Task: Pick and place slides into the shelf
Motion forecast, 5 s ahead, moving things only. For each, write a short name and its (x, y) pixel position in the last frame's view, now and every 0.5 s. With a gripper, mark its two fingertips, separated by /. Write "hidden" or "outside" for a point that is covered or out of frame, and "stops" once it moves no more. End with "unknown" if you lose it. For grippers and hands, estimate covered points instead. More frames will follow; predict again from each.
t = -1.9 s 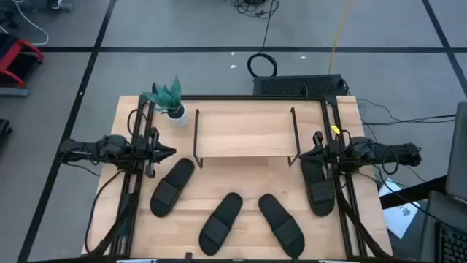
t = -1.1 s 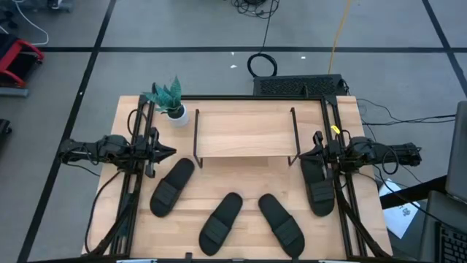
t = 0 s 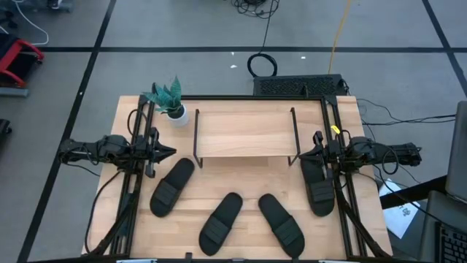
robot's right gripper: (299, 157)/(299, 157) (299, 157)/(299, 157) (299, 157)/(299, 157) (299, 157)/(299, 157) (300, 157)/(300, 157) (300, 157)/(300, 157) (306, 166)/(304, 162) (314, 155)/(315, 146) (322, 159)/(323, 150) (323, 177)/(322, 171) (322, 178)/(321, 171)

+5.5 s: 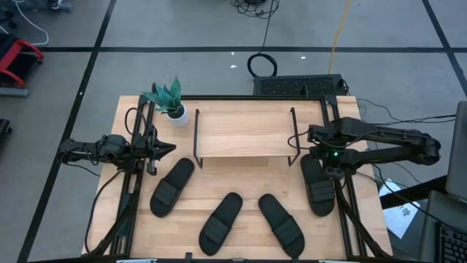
black slide sandal: (317, 186) (317, 186) (317, 186) (317, 186) (317, 186) (317, 187) (315, 186) (300, 163) (283, 131) (277, 122) (276, 125)
robot's right gripper: (325, 180)/(324, 173) (323, 185)/(322, 177) (322, 189)/(322, 181) (317, 193)/(317, 185) (320, 196)/(320, 190) (319, 196)/(319, 196) (319, 198)/(319, 198) (306, 176)/(306, 176) (279, 143)/(279, 143) (277, 139)/(277, 139) (275, 143)/(275, 143)

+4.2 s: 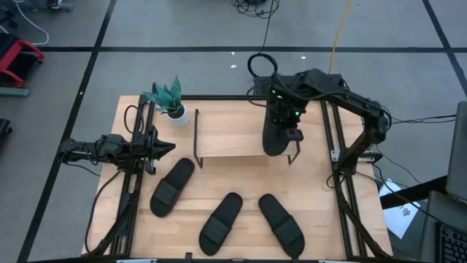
black slide sandal: (277, 120) (276, 123) (275, 127) (274, 130) (273, 129) stops
robot's left gripper: (175, 145)/(175, 146) (175, 145)/(175, 147) (176, 146)/(176, 148) (176, 147)/(176, 148) (177, 147)/(177, 149) (177, 147)/(177, 149) (176, 147)/(176, 148) (176, 147)/(176, 148) (178, 147)/(178, 148) (185, 140)/(186, 141) (189, 134)/(190, 135)
robot's right gripper: (279, 136)/(279, 136) (276, 141)/(276, 141) (275, 141)/(275, 140) (272, 138)/(272, 131) (272, 136)/(272, 124) (273, 129)/(274, 115) (286, 112)/(288, 105) (297, 121)/(297, 120) (305, 122)/(305, 122) stops

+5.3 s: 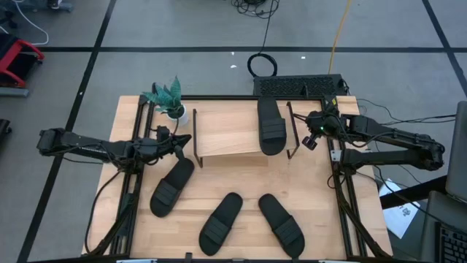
robot's left gripper: (191, 136)/(192, 136) (195, 137)/(195, 138) (196, 132)/(197, 133) (199, 131)/(200, 132) (198, 131)/(199, 132) (186, 129)/(187, 130) (182, 131)/(182, 131) (193, 150)/(193, 150) (184, 144)/(184, 144) (183, 149)/(183, 149) (176, 179)/(176, 179)
robot's right gripper: (307, 124)/(307, 124) (301, 132)/(301, 132) (296, 141)/(296, 141) (297, 146)/(297, 146) (301, 143)/(301, 143) (305, 141)/(305, 141) (309, 156)/(309, 156) (298, 166)/(298, 166) (308, 177)/(308, 177) stops

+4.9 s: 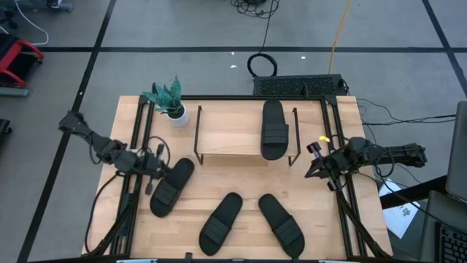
black slide sandal: (171, 188) (171, 188) (171, 188) (171, 188) (171, 188) (171, 188) (170, 188) (168, 187) (173, 173) (185, 146) (210, 123)
robot's left gripper: (179, 175)/(179, 175) (169, 186)/(169, 186) (165, 171)/(165, 171) (168, 173)/(168, 173) (172, 178)/(172, 182) (173, 179)/(172, 194) (171, 184)/(169, 199) (169, 197)/(168, 199) (176, 190)/(176, 190) (190, 165)/(190, 165) (218, 138)/(218, 138)

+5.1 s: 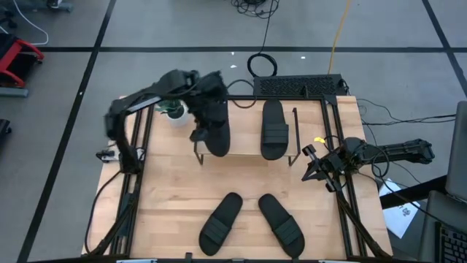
black slide sandal: (215, 118) (229, 119) (230, 121) (230, 124) stops
robot's left gripper: (218, 136)/(218, 136) (230, 138)/(230, 138) (233, 136)/(233, 136) (234, 131)/(233, 135) (235, 124)/(232, 134) (235, 119)/(232, 133) (236, 118)/(231, 134) (227, 123)/(225, 135) (219, 140)/(219, 140) (217, 142)/(217, 142) (215, 149)/(215, 149)

